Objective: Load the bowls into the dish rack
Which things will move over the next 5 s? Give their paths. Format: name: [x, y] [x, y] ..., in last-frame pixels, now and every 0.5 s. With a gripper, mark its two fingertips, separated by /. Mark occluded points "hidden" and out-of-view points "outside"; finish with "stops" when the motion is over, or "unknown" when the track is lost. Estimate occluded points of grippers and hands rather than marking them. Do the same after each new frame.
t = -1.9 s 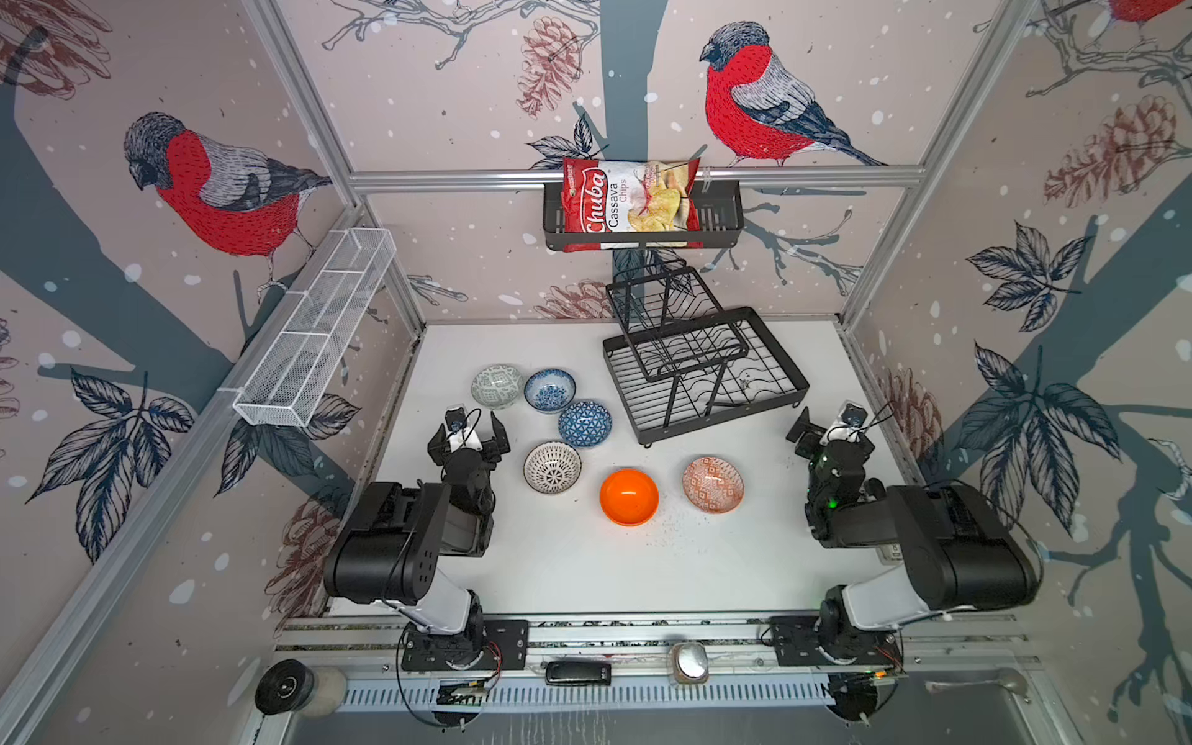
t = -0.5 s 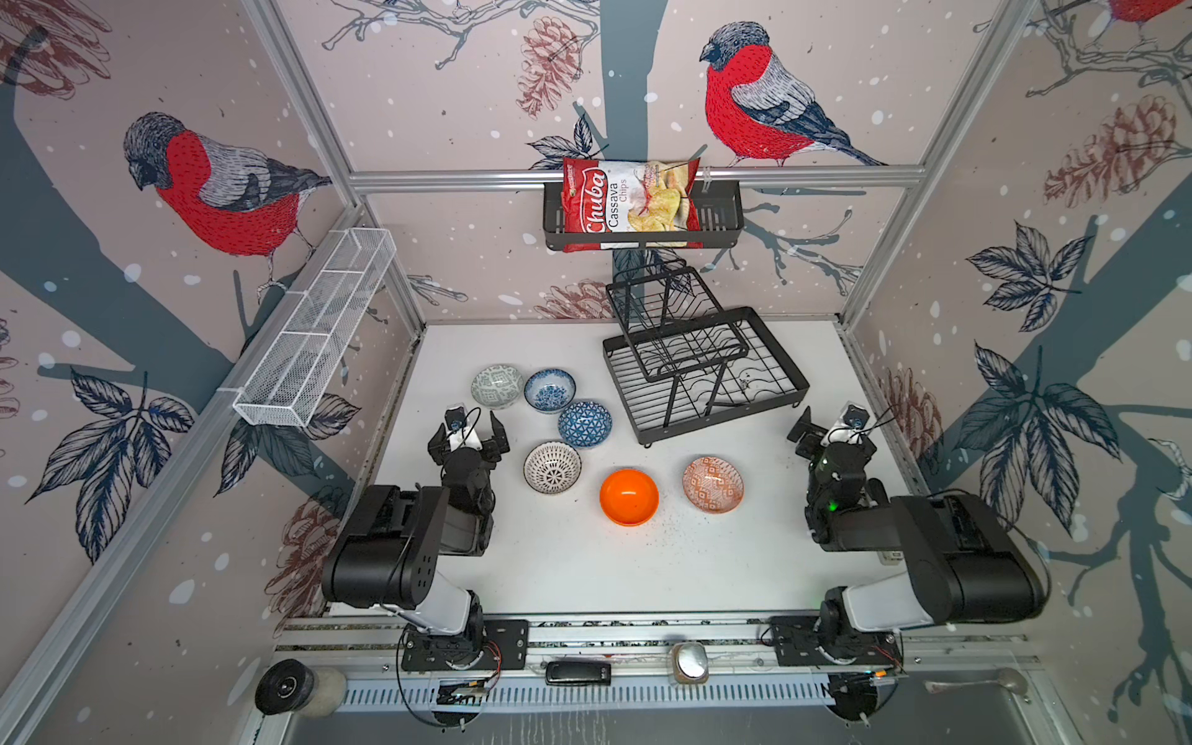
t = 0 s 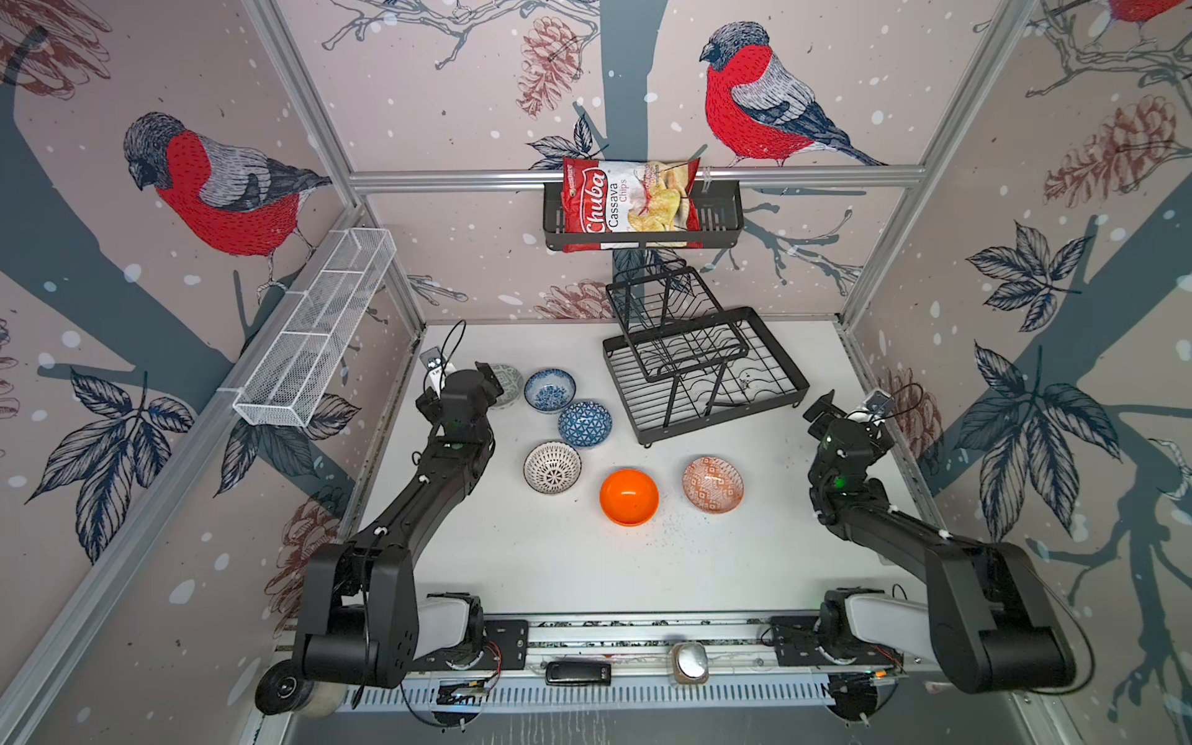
grey-green patterned bowl: [497, 386] [497, 386] [497, 386] [495, 382] [492, 378] [485, 373] stops
robot's left gripper: [431, 390]/[475, 366] [458, 406]/[496, 383] [470, 426]/[502, 402] [466, 410]/[485, 395] [476, 402]/[481, 398] [461, 388]/[464, 386] [447, 389]/[471, 373] [476, 383]/[511, 359] [508, 403]/[539, 386] [519, 403]/[539, 394] [528, 401]/[530, 400]
robot's right gripper: [832, 393]/[877, 421] [815, 396]/[859, 421] [722, 390]/[770, 388] [692, 392]/[742, 381] [711, 369]/[763, 365] [720, 377]/[772, 374] [727, 375]/[779, 374] [721, 380]/[771, 378] [728, 391]/[778, 391] stops

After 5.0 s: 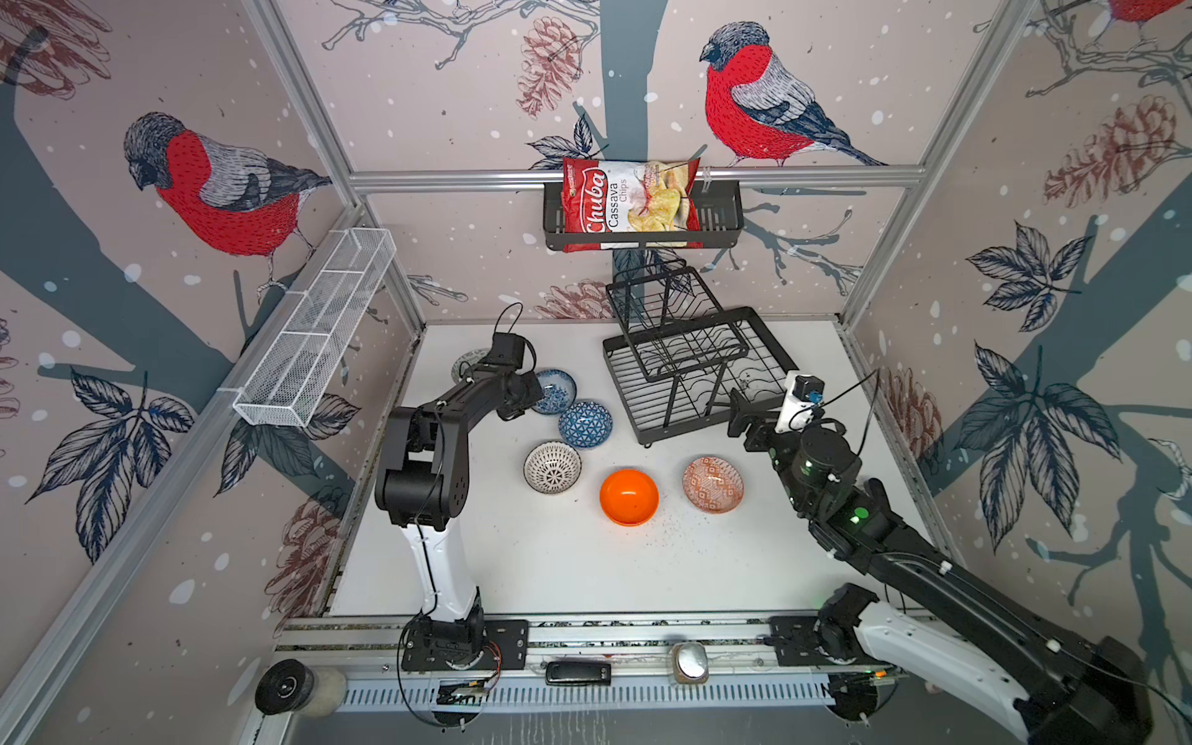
blue and white floral bowl: [551, 391] [519, 406] [478, 415] [449, 419] [447, 419] [447, 419] [447, 419] [447, 419] hidden hidden hidden
dark blue geometric bowl: [585, 423] [586, 424] [587, 425] [587, 425] [587, 425] [587, 425] [584, 421] [577, 412] [541, 411] [512, 417] [507, 419]
robot's left gripper: [528, 401]/[530, 400] [498, 413]/[500, 411] [447, 439]/[449, 437] [418, 456]/[447, 428] [447, 419]/[486, 395] [540, 405]/[577, 403] [547, 421]/[572, 422] [558, 418]/[561, 418] [510, 418]/[512, 417] [483, 432]/[491, 430] [472, 431]/[501, 423]

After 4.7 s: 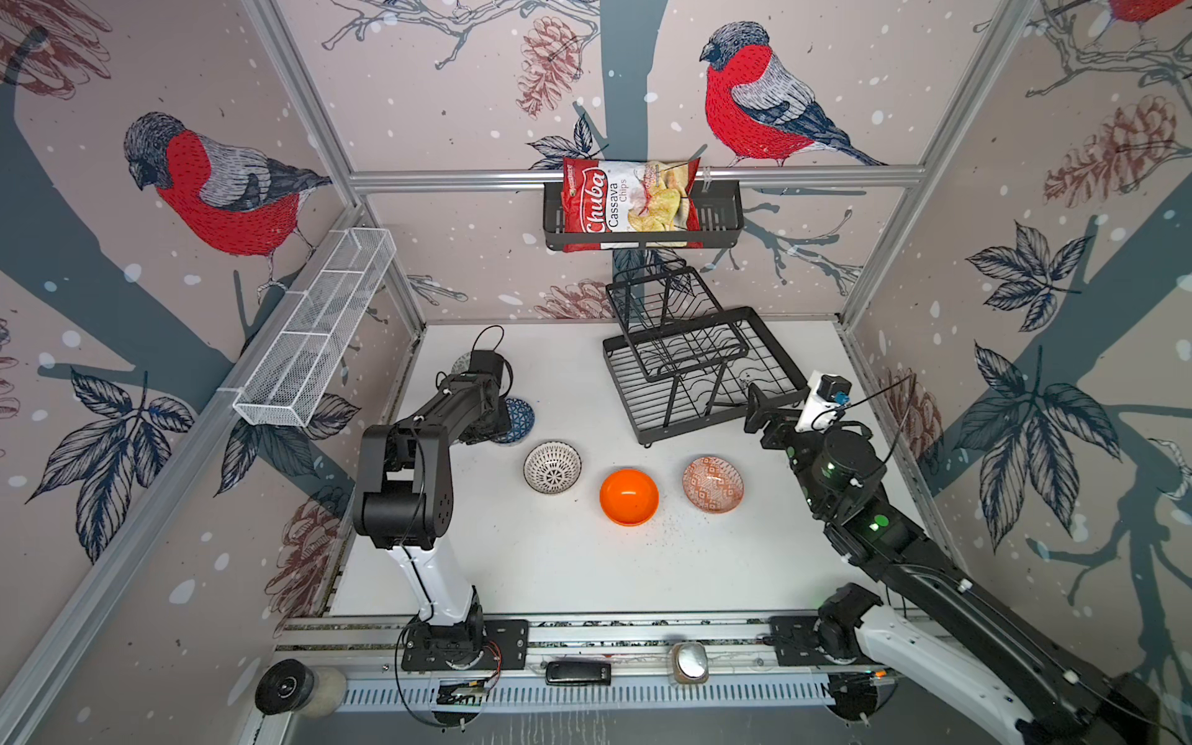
black wire dish rack: [698, 358] [698, 358] [698, 358] [698, 358] [698, 358] [694, 358] [674, 360] [658, 361] [643, 362] stops
robot's left gripper: [476, 437]/[493, 433] [473, 415]/[515, 403] [544, 386]/[584, 376] [601, 380]/[637, 371] [606, 373]/[641, 363] [603, 370]/[638, 360] [583, 369]/[618, 357] [563, 368]/[598, 353] [536, 367]/[569, 348] stops
robot's right gripper: [752, 385]/[803, 389] [762, 382]/[811, 390] [796, 371]/[841, 392] [796, 344]/[838, 363] [779, 349]/[814, 358] [774, 359]/[792, 363] [756, 367]/[770, 369] [748, 375]/[756, 377] [729, 381]/[733, 382] stops

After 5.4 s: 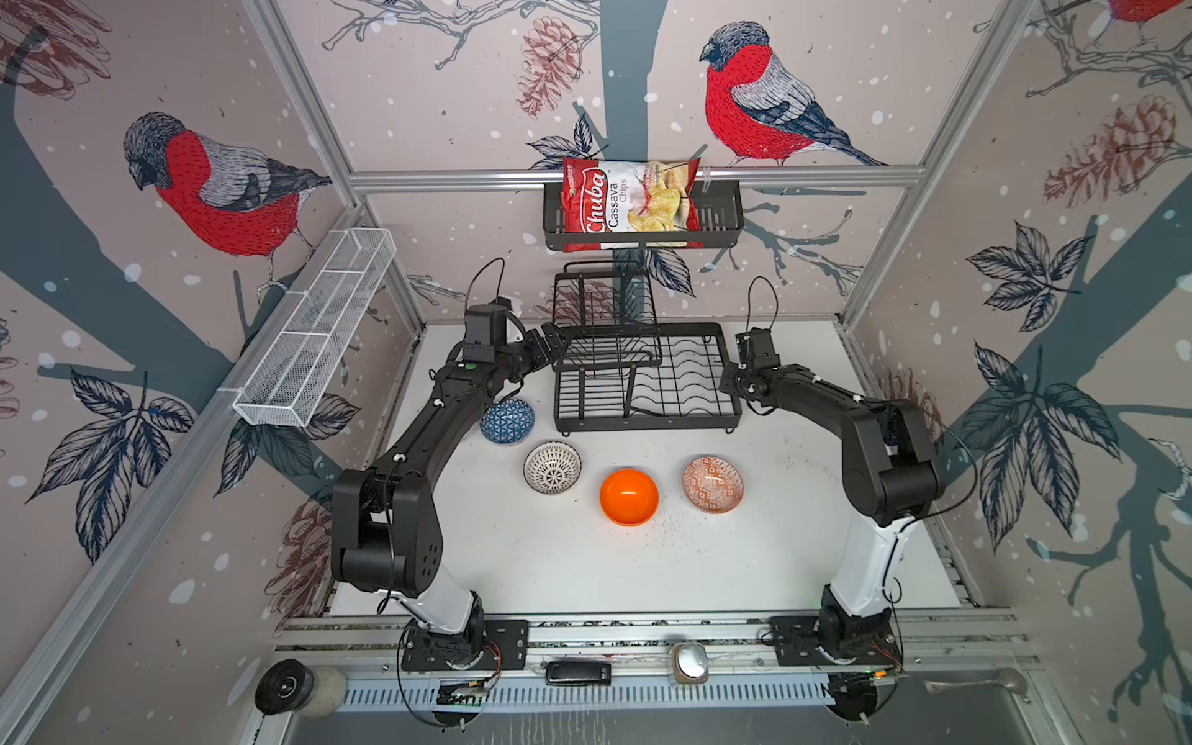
grey-green patterned bowl: hidden hidden [477, 369] [477, 369] [477, 369] [477, 369] [477, 369] [475, 365] [471, 354] [476, 327] [512, 282]
robot's left gripper: [539, 357]/[571, 338] [533, 360]/[567, 342] [506, 364]/[543, 345] [463, 391]/[504, 369] [448, 381]/[484, 357] [438, 385]/[466, 364] [445, 388]/[464, 373] [454, 384]/[459, 380] [451, 369]/[453, 368] [455, 346]/[457, 344] [485, 288]/[487, 287]
robot's right gripper: [732, 381]/[735, 381] [733, 364]/[747, 370] [738, 354]/[773, 369] [745, 351]/[786, 368] [738, 339]/[777, 350] [702, 342]/[745, 331] [710, 326]/[760, 316] [723, 319]/[775, 315] [733, 312]/[782, 315] [725, 304]/[772, 308] [687, 285]/[734, 287]

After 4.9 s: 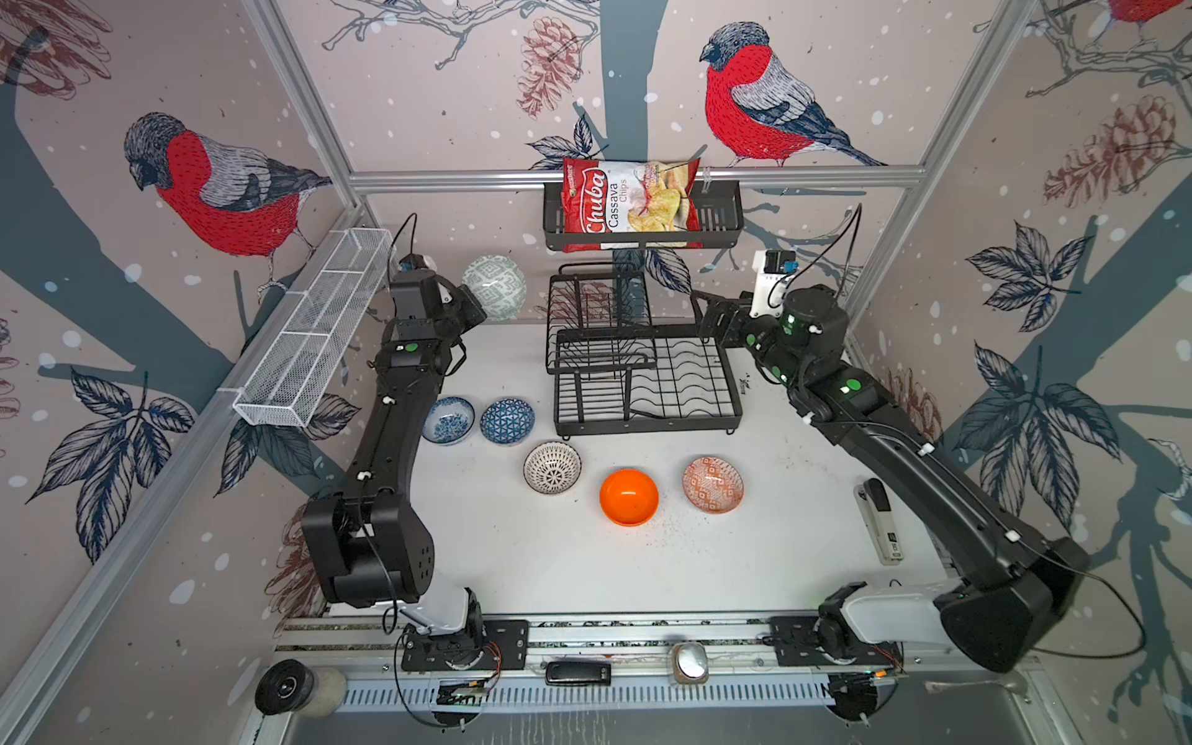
grey-green patterned bowl: [494, 285] [585, 272] [642, 277] [661, 276] [667, 280] [669, 278] [670, 274] [670, 274] [670, 279] [670, 284] [682, 289]
robot's left gripper: [471, 299]/[473, 297] [556, 276]/[559, 275] [620, 280]/[623, 280] [634, 277]/[637, 276] [637, 281]/[640, 280] [643, 268]/[646, 268] [648, 276]/[651, 275] [640, 275]/[644, 275] [638, 282]/[642, 282] [641, 288]/[644, 288] [644, 286]/[661, 287]
robot's right gripper: [693, 294]/[739, 295] [674, 258]/[722, 262] [673, 233]/[706, 250] [678, 269]/[707, 277] [697, 250]/[725, 261] [683, 224]/[694, 246] [682, 219]/[684, 245] [683, 228]/[682, 254] [673, 239]/[672, 259] [669, 253]/[668, 256] [677, 261]/[677, 264]

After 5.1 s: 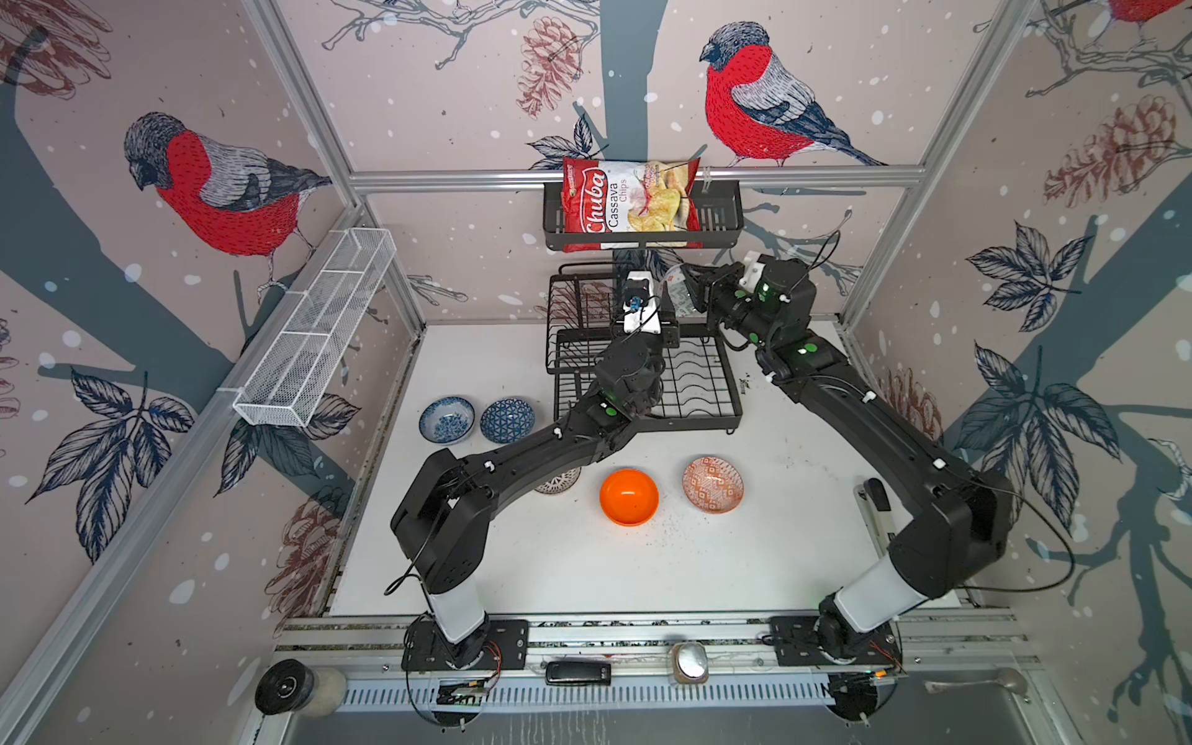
grey-green patterned bowl: [685, 291] [712, 294] [725, 333] [705, 338] [678, 337] [656, 339] [638, 341] stops
robot's left gripper: [639, 284]/[666, 284] [616, 288]/[673, 296] [606, 318]/[655, 330] [608, 341]/[653, 366] [586, 334]/[631, 357] [568, 329]/[613, 345] stops
robot's right gripper: [683, 265]/[682, 268] [717, 273]/[717, 276] [721, 320]/[722, 321] [697, 325]/[698, 327] [668, 320]/[669, 321] [646, 322]/[646, 324] [630, 323]/[631, 325] stops

